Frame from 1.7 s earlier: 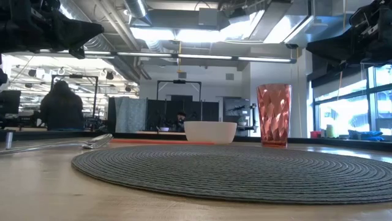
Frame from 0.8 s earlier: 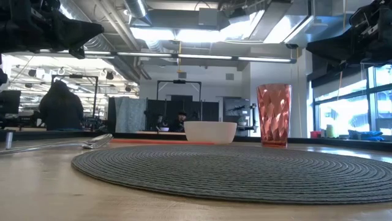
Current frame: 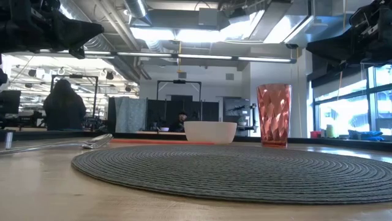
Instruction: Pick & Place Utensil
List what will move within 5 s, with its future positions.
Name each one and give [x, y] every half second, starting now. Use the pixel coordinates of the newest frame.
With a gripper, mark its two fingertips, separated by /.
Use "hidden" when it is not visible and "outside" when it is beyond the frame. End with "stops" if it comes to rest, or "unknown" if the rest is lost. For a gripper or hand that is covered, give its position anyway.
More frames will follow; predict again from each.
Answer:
white bowl: [210, 133] [210, 133] [210, 133] [210, 133] [210, 133] [210, 133] [210, 133] [210, 133] [210, 125] [209, 106] [214, 73]
robot's left gripper: [103, 29]/[103, 29] [103, 28]/[103, 28] [107, 24]/[107, 24] [165, 33]/[165, 33] [208, 98]/[208, 98] [211, 106]/[212, 107] [205, 119]/[206, 121] [205, 126]/[205, 129] [206, 129]/[206, 129] [207, 101]/[207, 101] [204, 56]/[204, 56]

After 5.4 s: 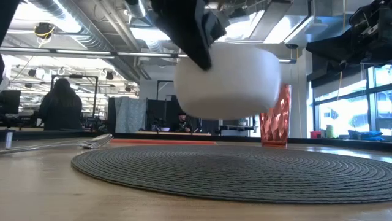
white bowl: [227, 81] [225, 121] [226, 125] [227, 129] stops
robot's left gripper: [208, 72]/[208, 72] [208, 112]/[208, 111] [210, 115]/[207, 114] [214, 45]/[210, 43] [170, 10]/[170, 10] [125, 5]/[125, 5] [106, 19]/[106, 19] [104, 41]/[104, 41] [105, 54]/[105, 54] [106, 57]/[106, 56] [107, 58]/[107, 58]

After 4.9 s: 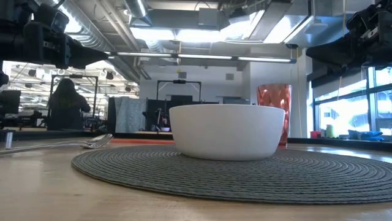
red translucent cup: [274, 115] [274, 115] [274, 115] [274, 115] [274, 115] [274, 115] [274, 115] [272, 110] [267, 87] [287, 74] [301, 98]
robot's right gripper: [309, 51]/[308, 52] [300, 18]/[300, 19] [277, 8]/[277, 8] [276, 35]/[274, 37] [278, 55]/[275, 57] [273, 81]/[270, 84] [271, 93]/[269, 95] [271, 98]/[270, 98] [269, 70]/[269, 70] [296, 43]/[296, 44] [318, 66]/[317, 66]

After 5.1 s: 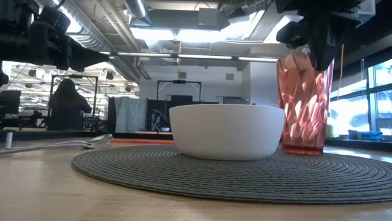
robot's left gripper: [108, 59]/[108, 59] [108, 59]/[108, 59] [108, 59]/[108, 59] [109, 59]/[109, 59] [109, 59]/[109, 59] [109, 59]/[109, 59] [110, 71]/[110, 71] [113, 76]/[113, 76] [140, 97]/[140, 97] [132, 124]/[131, 125] [127, 141]/[123, 143]
robot's right gripper: [317, 69]/[316, 69] [316, 69]/[308, 71] [323, 49]/[307, 56] outside [299, 3]/[299, 3] [317, 15]/[317, 16] [313, 33]/[313, 33] [310, 36]/[309, 37] stops

